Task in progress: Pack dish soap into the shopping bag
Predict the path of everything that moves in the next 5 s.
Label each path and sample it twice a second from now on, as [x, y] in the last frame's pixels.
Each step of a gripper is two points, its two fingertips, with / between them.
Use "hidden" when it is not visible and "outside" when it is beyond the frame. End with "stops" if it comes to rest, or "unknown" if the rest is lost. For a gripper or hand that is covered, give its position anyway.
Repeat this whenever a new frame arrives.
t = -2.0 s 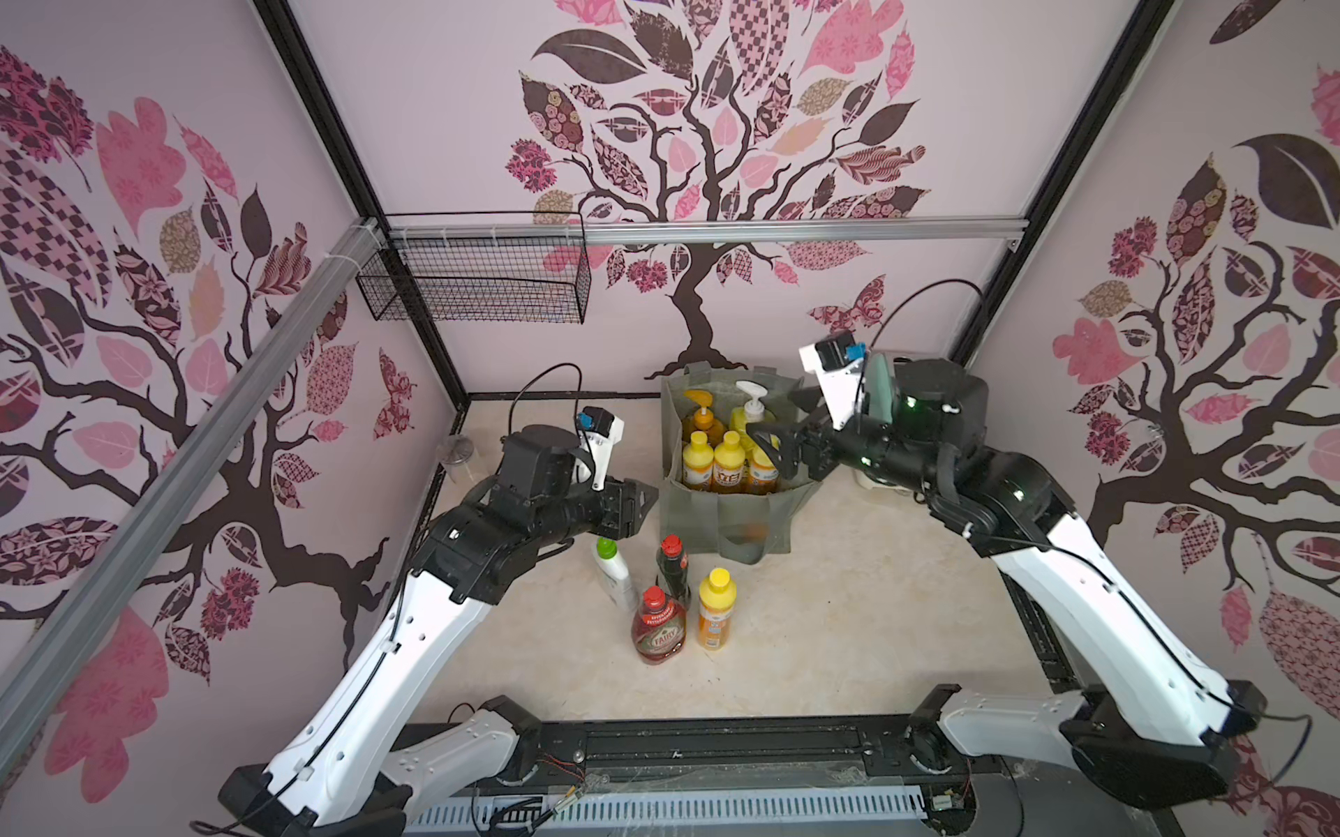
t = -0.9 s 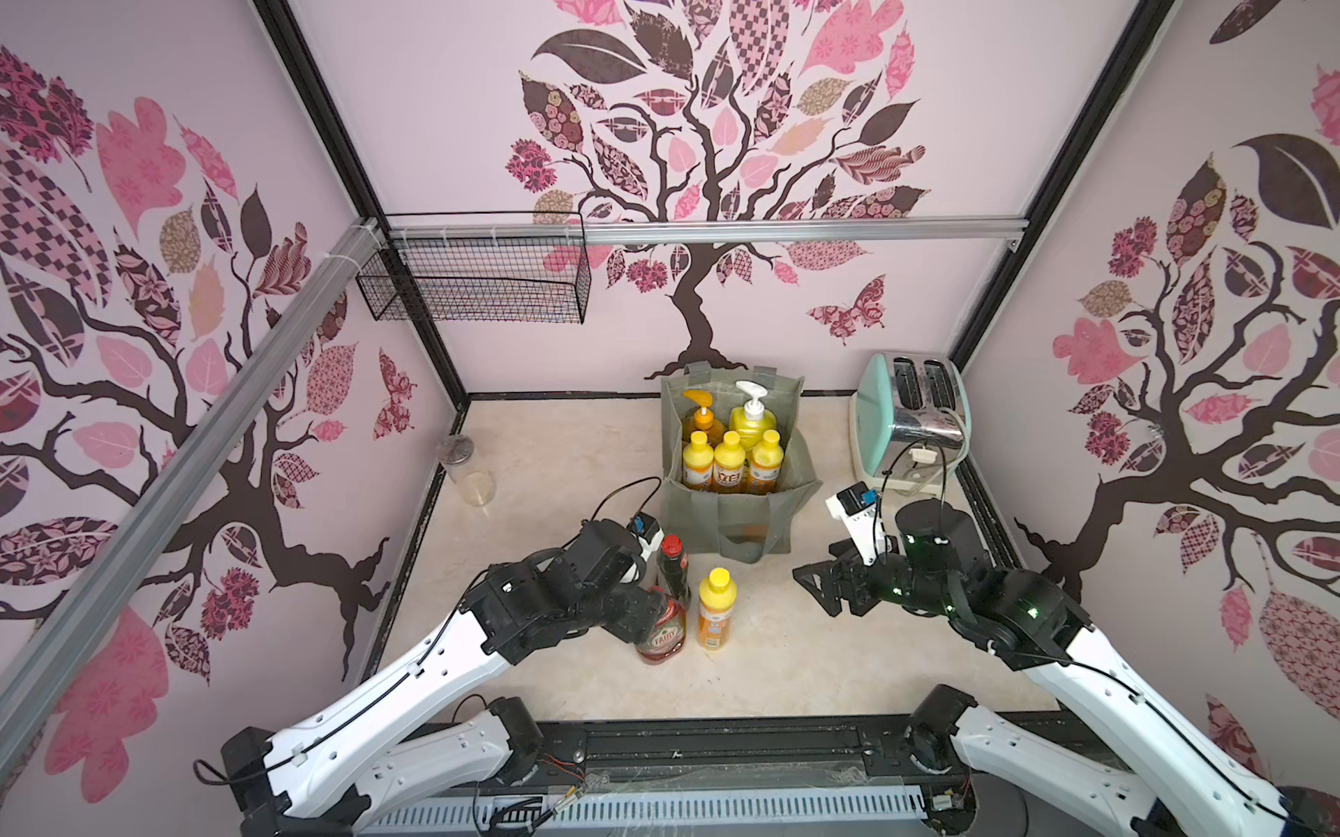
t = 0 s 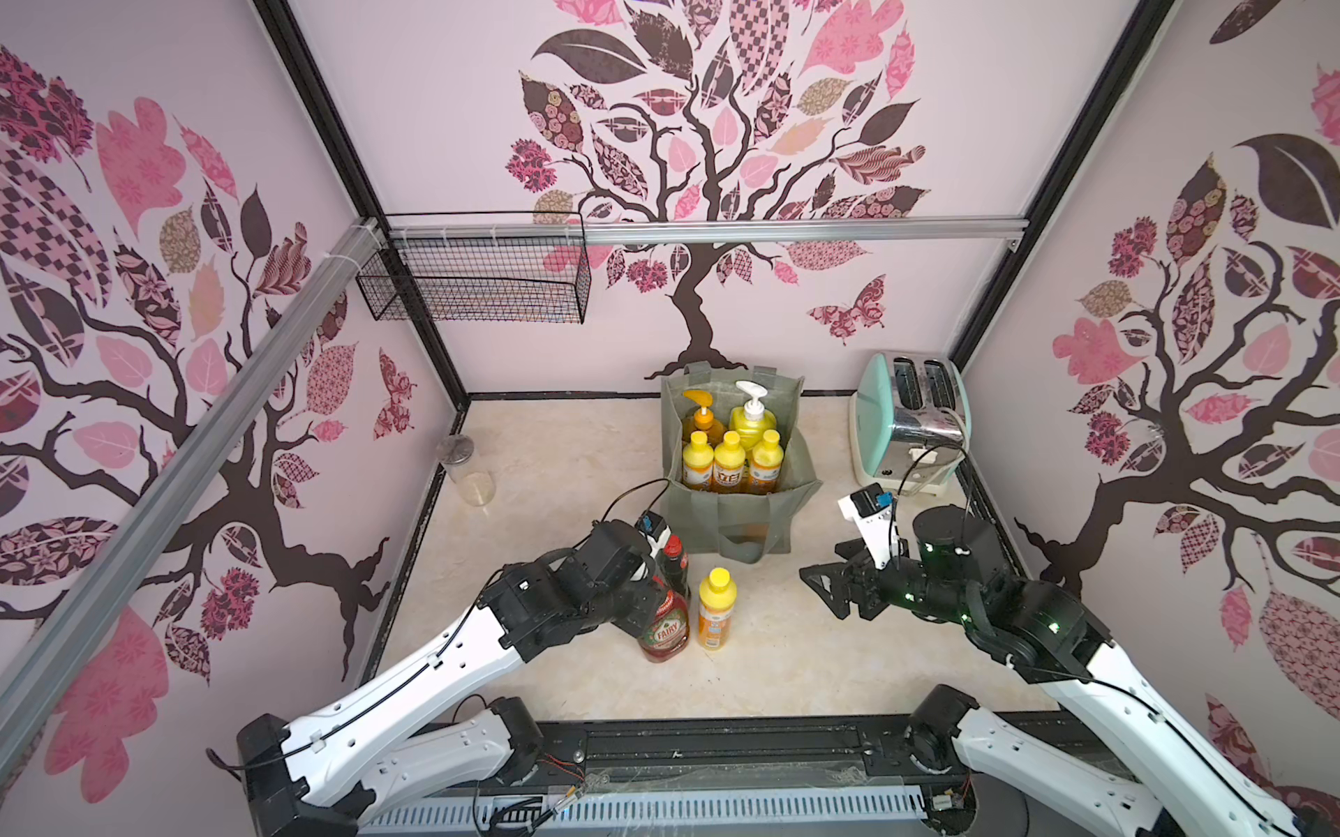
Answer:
red dish soap bottle: [662, 624] [653, 611] [657, 569] [729, 500] [764, 451] [762, 458] [760, 464] [764, 470] [767, 475] [770, 484] [770, 494]
robot's left gripper: [647, 589]/[661, 598] [629, 582]/[644, 590] [616, 537]/[632, 549] [687, 464]/[703, 476] [742, 405]/[758, 419] [737, 413]/[750, 427] [759, 435]/[770, 448] [761, 447]/[771, 460] [762, 450]/[772, 463] [769, 461]/[779, 473] [771, 471]/[780, 482]
robot's right gripper: [801, 572]/[834, 546] [803, 573]/[836, 546] [804, 571]/[837, 546] [808, 568]/[843, 544] [829, 555]/[866, 537] [817, 490]/[864, 477] [850, 458]/[866, 466] [823, 471]/[839, 473] [810, 476]/[811, 476] stops

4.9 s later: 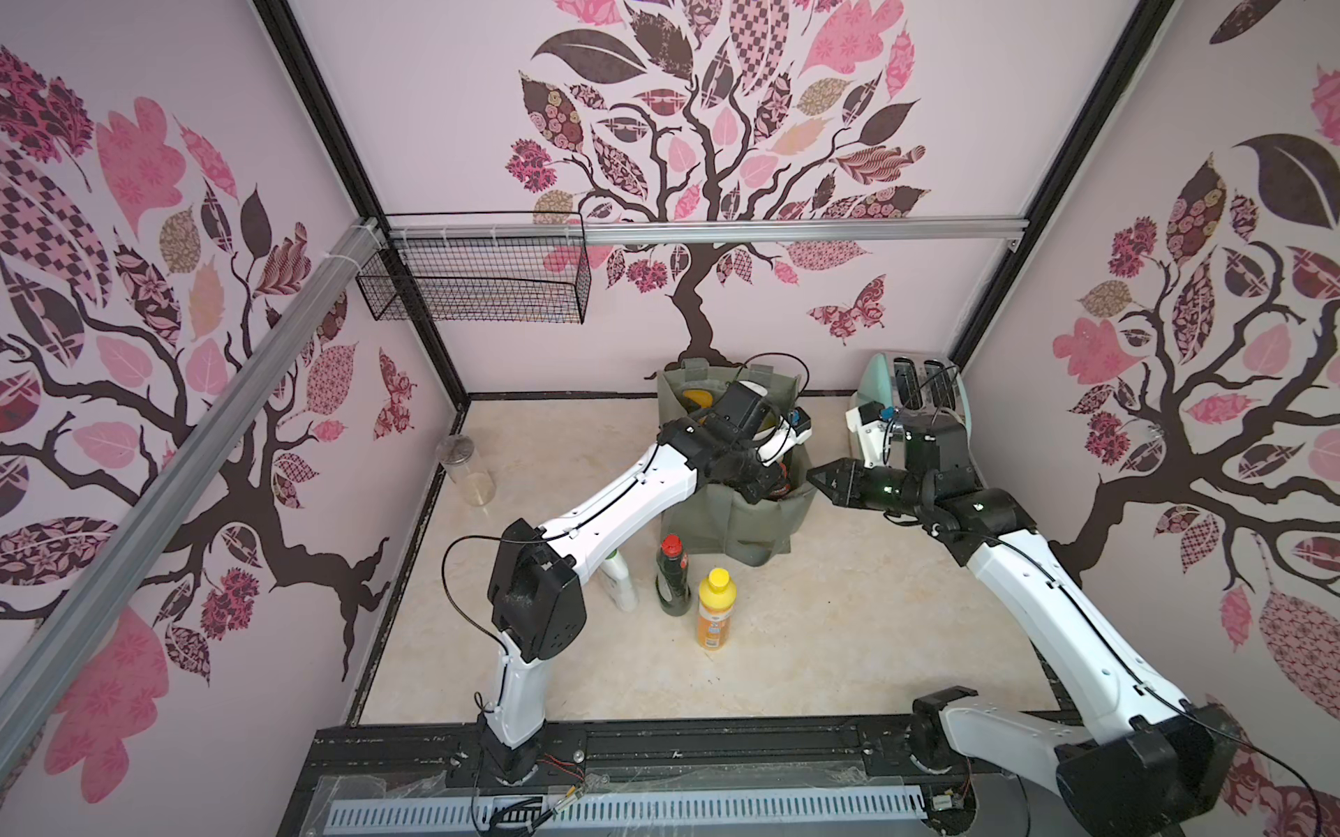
robot's left gripper: [771, 471]/[780, 482] [772, 473]/[781, 484] [772, 469]/[793, 492] [713, 410]/[762, 440] [662, 454]/[709, 468] [661, 473]/[708, 487] [591, 468]/[650, 473] [562, 543]/[608, 534] [582, 539]/[619, 528] [599, 542]/[625, 535] [604, 537]/[623, 534]
robot's right gripper: [809, 472]/[811, 472] [810, 469]/[812, 469] [811, 472]/[816, 472] [808, 474]/[828, 471] [809, 462]/[834, 459] [798, 484]/[823, 481] [811, 490]/[839, 485] [819, 496]/[855, 488] stops

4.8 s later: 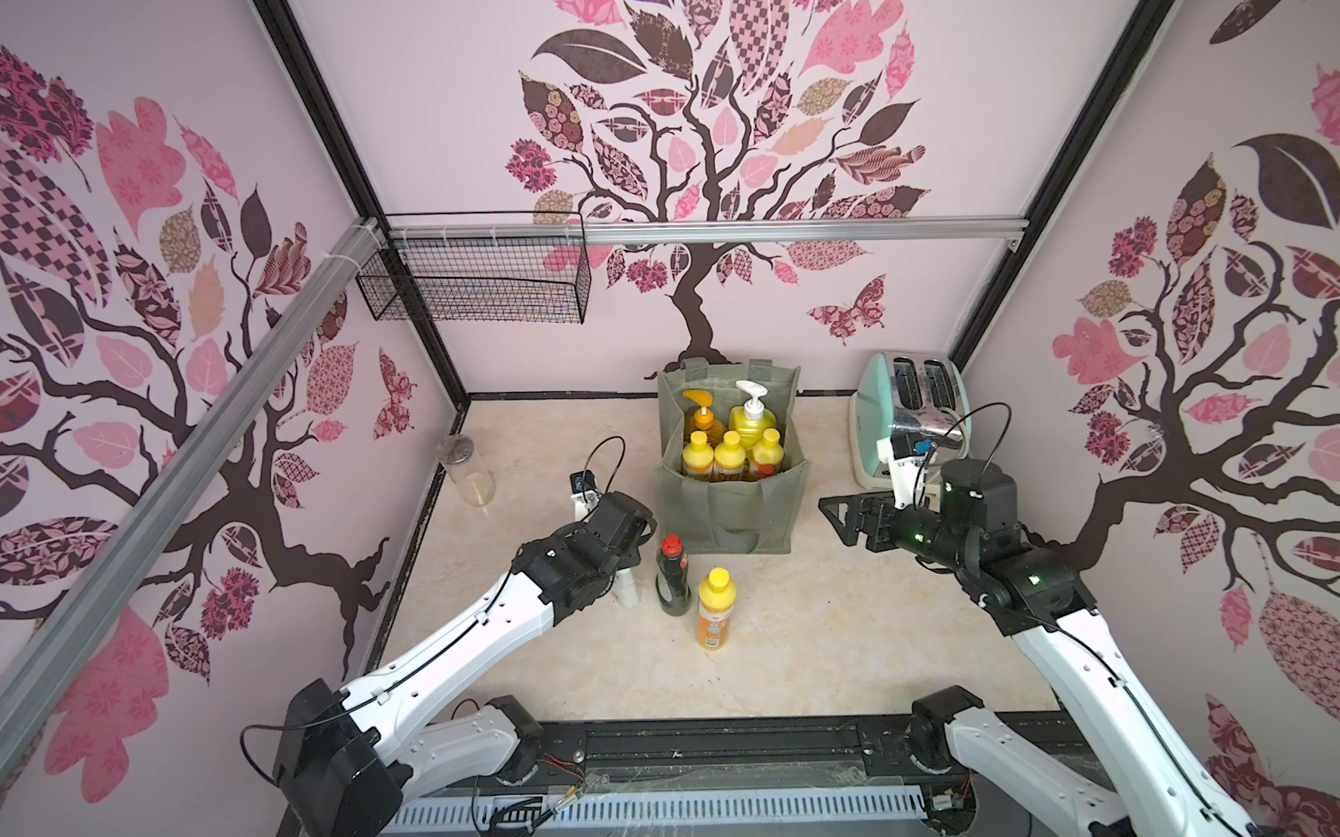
white bottle with green cap: [622, 569] [622, 580] [623, 581] [624, 581] [624, 582] hidden hidden hidden hidden [731, 454] [737, 438]
robot's left gripper: [601, 538]/[619, 533] [611, 543]/[630, 545] [618, 540]/[636, 546] [621, 539]/[639, 544] [604, 537]/[646, 540] [594, 550]/[632, 543] [595, 554]/[623, 547] [605, 551]/[623, 550] [622, 504]/[643, 511] [695, 443]/[712, 461] [732, 375]/[748, 391]
robot's right gripper: [821, 503]/[858, 494] [821, 505]/[858, 496] [817, 507]/[853, 498] [820, 511]/[856, 501] [820, 511]/[856, 501] [820, 512]/[856, 502] [820, 513]/[856, 503] [820, 513]/[857, 503] [819, 500]/[855, 489] [801, 460]/[838, 454] [788, 483]/[820, 475]

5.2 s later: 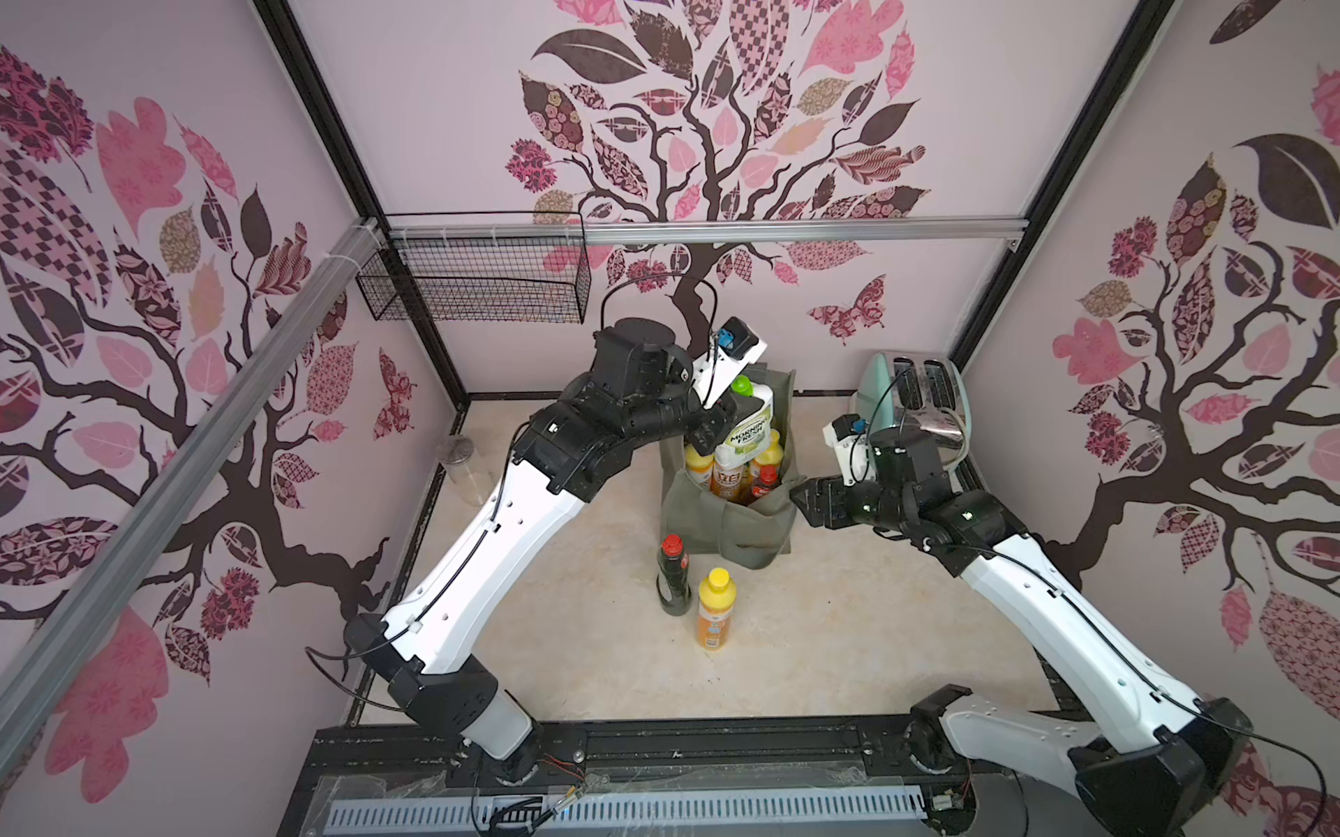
white bottle with green cap: [741, 427] [727, 460] [733, 469] [733, 475] [735, 481] [735, 490] [719, 505] stops
robot's left gripper: [742, 382]/[756, 399] [728, 423]/[739, 438] [738, 436]/[747, 450] [736, 444]/[743, 459] [740, 452]/[746, 466] [742, 457]/[749, 476] [734, 436]/[752, 467] [654, 404]/[698, 415] [637, 432]/[681, 423] [647, 477]/[693, 468] [651, 506]/[694, 499]
robot's right gripper: [790, 493]/[822, 485] [784, 515]/[814, 506] [787, 511]/[801, 506] [790, 499]/[791, 498] [790, 498]/[791, 498] [791, 497]/[793, 496] [791, 496]/[792, 495] [779, 518]/[809, 509] [787, 445]/[831, 439] [788, 494]/[832, 497] [781, 477]/[824, 482]

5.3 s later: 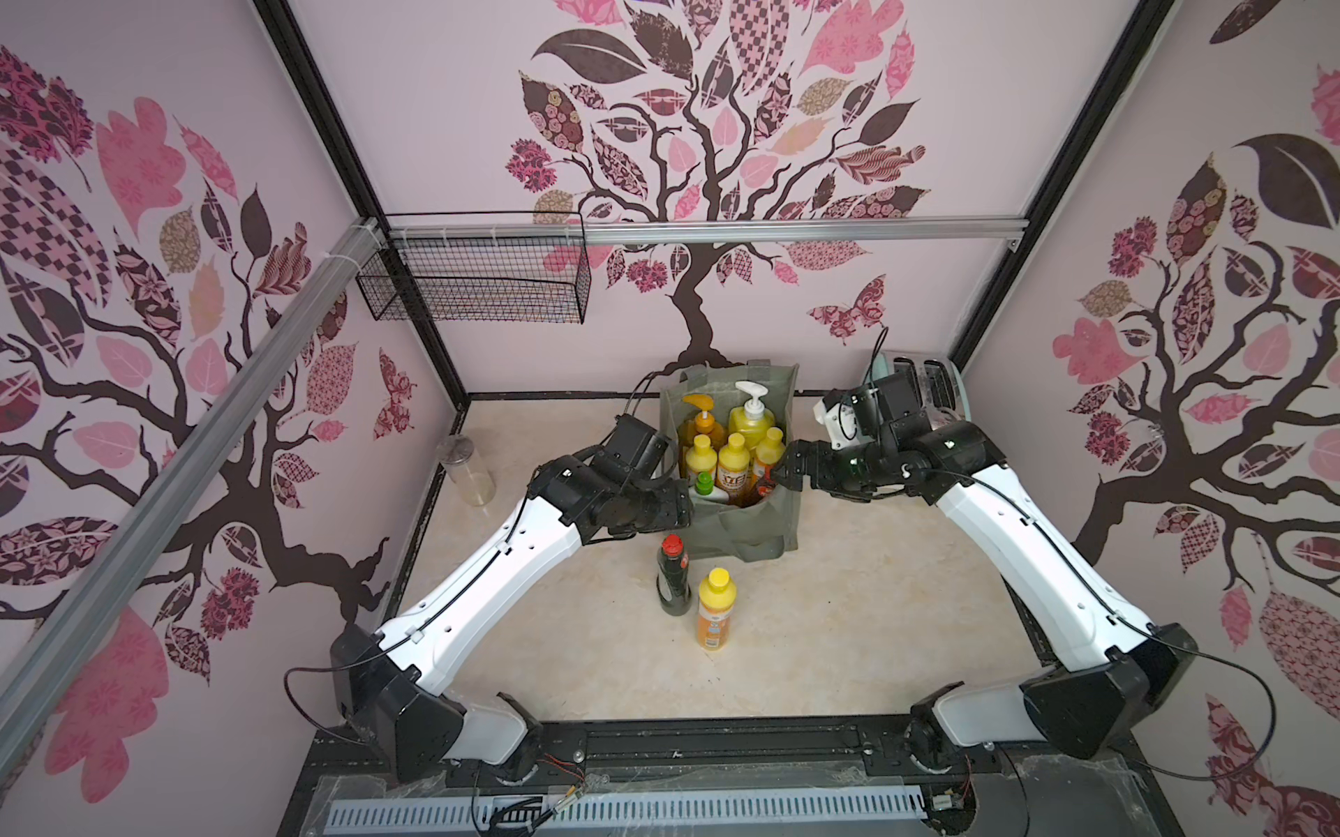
orange bottle with yellow cap: [716, 609] [716, 609] [716, 609] [716, 609] [716, 609] [716, 609] [716, 609] [716, 609] [716, 609] [718, 611] [734, 545]
robot's left gripper: [649, 518]/[692, 511] [657, 520]/[695, 516] [659, 524]/[697, 521] [657, 525]/[695, 523] [655, 517]/[693, 515] [640, 480]/[684, 471] [645, 500]/[683, 487] [647, 501]/[684, 489] [649, 493]/[686, 481] [647, 475]/[690, 462] [650, 505]/[696, 504]
robot's right gripper: [771, 473]/[815, 478] [780, 462]/[819, 462] [725, 425]/[755, 420] [700, 475]/[726, 471] [689, 436]/[714, 432] [770, 561]/[797, 545] [734, 612]/[766, 585] [706, 602]/[741, 569] [696, 607]/[725, 578] [704, 606]/[727, 585] [730, 547]/[756, 526]

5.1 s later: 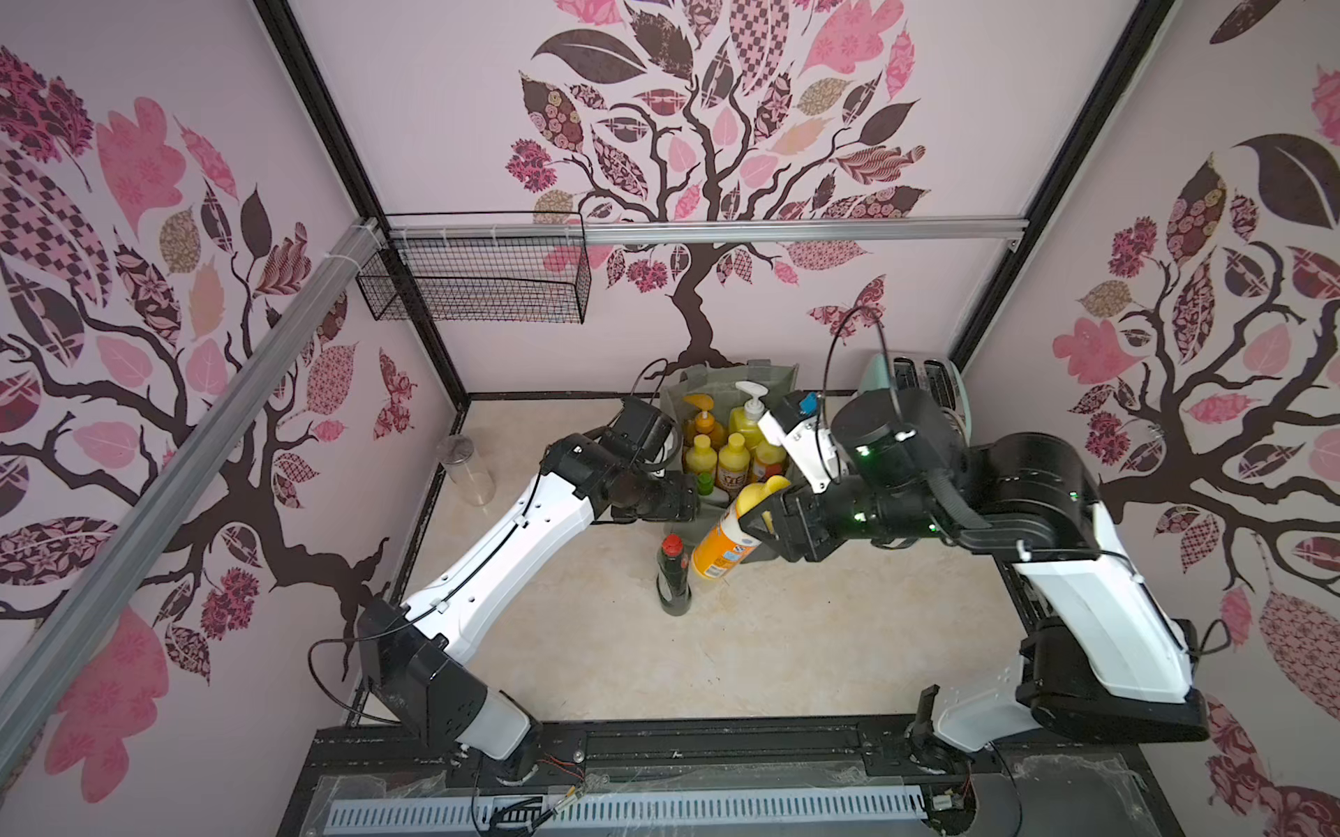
orange bottle with yellow cap: [737, 531] [779, 458] [762, 444] [749, 455] [740, 471] [740, 487] [745, 496] stops
robot's left gripper: [651, 508]/[697, 508] [649, 515]/[695, 516] [650, 515]/[695, 516] [648, 512]/[694, 514] [643, 517]/[689, 520] [649, 490]/[696, 492] [632, 471]/[678, 468] [631, 475]/[676, 470] [644, 478]/[688, 471] [658, 478]/[695, 471] [668, 480]/[691, 476]
robot's right gripper: [744, 526]/[770, 506] [782, 448]/[814, 436] [758, 428]/[788, 415] [732, 442]/[760, 430] [728, 454]/[754, 444] [726, 478]/[751, 469] [727, 478]/[751, 471] [721, 473]/[761, 462] [762, 435]/[815, 425] [798, 464]/[837, 461] [797, 468]/[807, 467]

